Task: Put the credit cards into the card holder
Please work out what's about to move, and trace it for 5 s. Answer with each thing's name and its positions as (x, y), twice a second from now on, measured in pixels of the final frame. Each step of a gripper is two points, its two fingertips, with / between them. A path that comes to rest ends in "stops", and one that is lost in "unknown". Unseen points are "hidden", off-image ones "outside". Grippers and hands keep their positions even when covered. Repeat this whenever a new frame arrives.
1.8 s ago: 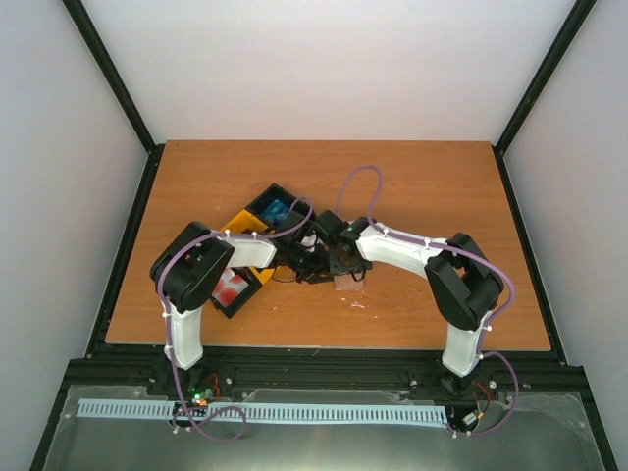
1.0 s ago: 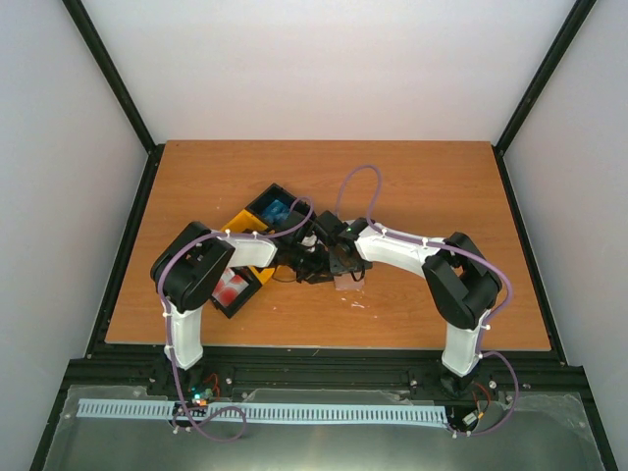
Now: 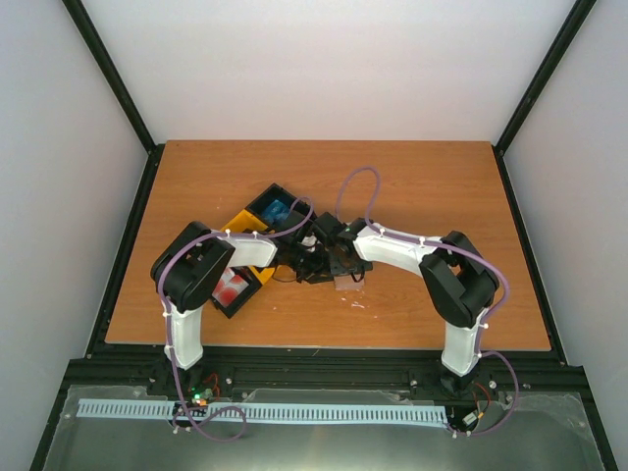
robot's left gripper: (333, 278)/(340, 273) (333, 278)/(340, 274) (333, 278)/(340, 274) (333, 278)/(340, 274) (333, 278)/(340, 274) (333, 278)/(340, 274) (333, 278)/(340, 274) (333, 278)/(340, 274) (329, 272)/(338, 267) (331, 268)/(340, 262) (331, 264)/(338, 260)

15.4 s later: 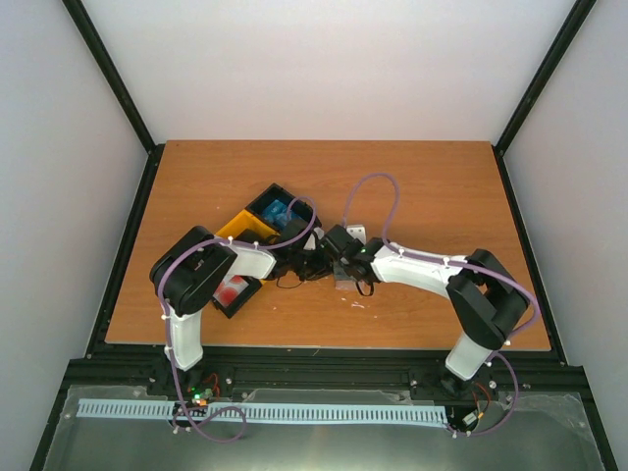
robot's right gripper: (349, 265)/(353, 264) (363, 267)/(366, 267) (357, 262)/(362, 263) (354, 267)/(359, 268) (352, 267)/(357, 268) stops

